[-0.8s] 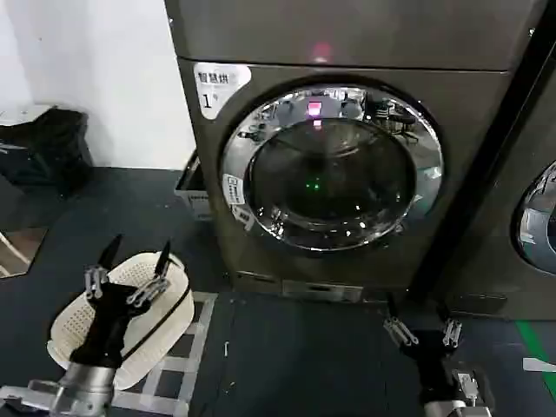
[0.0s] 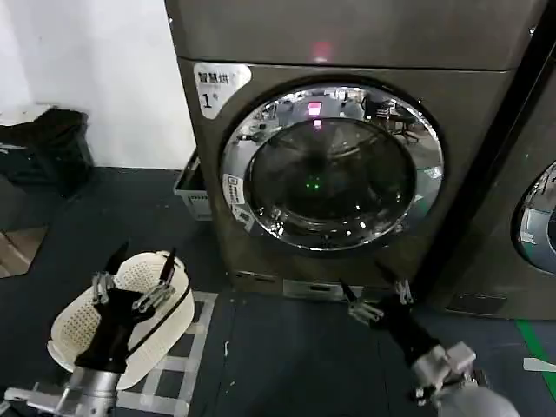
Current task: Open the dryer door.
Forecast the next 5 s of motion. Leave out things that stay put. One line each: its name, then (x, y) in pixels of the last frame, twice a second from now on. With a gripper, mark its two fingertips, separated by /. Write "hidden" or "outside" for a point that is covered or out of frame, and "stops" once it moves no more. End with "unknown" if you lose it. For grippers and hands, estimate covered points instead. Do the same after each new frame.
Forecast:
round chrome-rimmed glass dryer door: (332, 168) (332, 168) (332, 168) (332, 168) (332, 168) (328, 173) (331, 195) (342, 220) (353, 236) (368, 249) (428, 264)
left gripper: (128, 242)/(175, 248) (128, 245)/(176, 251) (129, 249)/(177, 255) (129, 252)/(178, 258) (130, 255)/(179, 261) (131, 253)/(175, 258) (150, 239)/(184, 249) (183, 221)/(210, 236) (247, 218)/(269, 239) (312, 237)/(329, 266) (374, 248)/(392, 283)
right gripper: (340, 280)/(377, 262) (304, 260)/(337, 241) (269, 240)/(297, 221) (244, 228)/(271, 208) (222, 218)/(248, 198) (219, 249)/(242, 222) (242, 305)/(255, 263) (273, 352)/(280, 300) (346, 341)/(368, 292) outside outside

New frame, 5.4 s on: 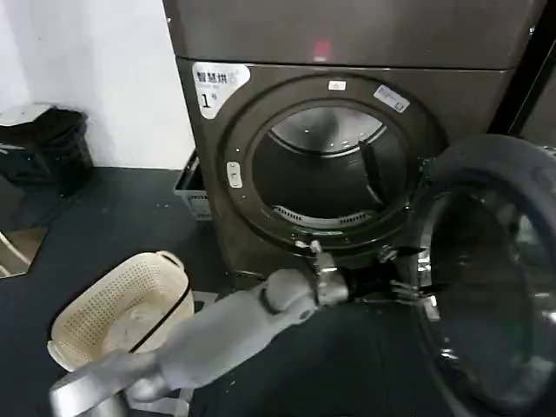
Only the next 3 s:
round chrome-rimmed glass dryer door: (496, 275) (523, 249) (526, 235) stops
left gripper: (426, 249)/(450, 286) (458, 231)/(485, 269) (429, 216)/(458, 249) (349, 220)/(368, 255) (238, 252)/(246, 289) (152, 274)/(149, 312) (120, 287)/(110, 324)

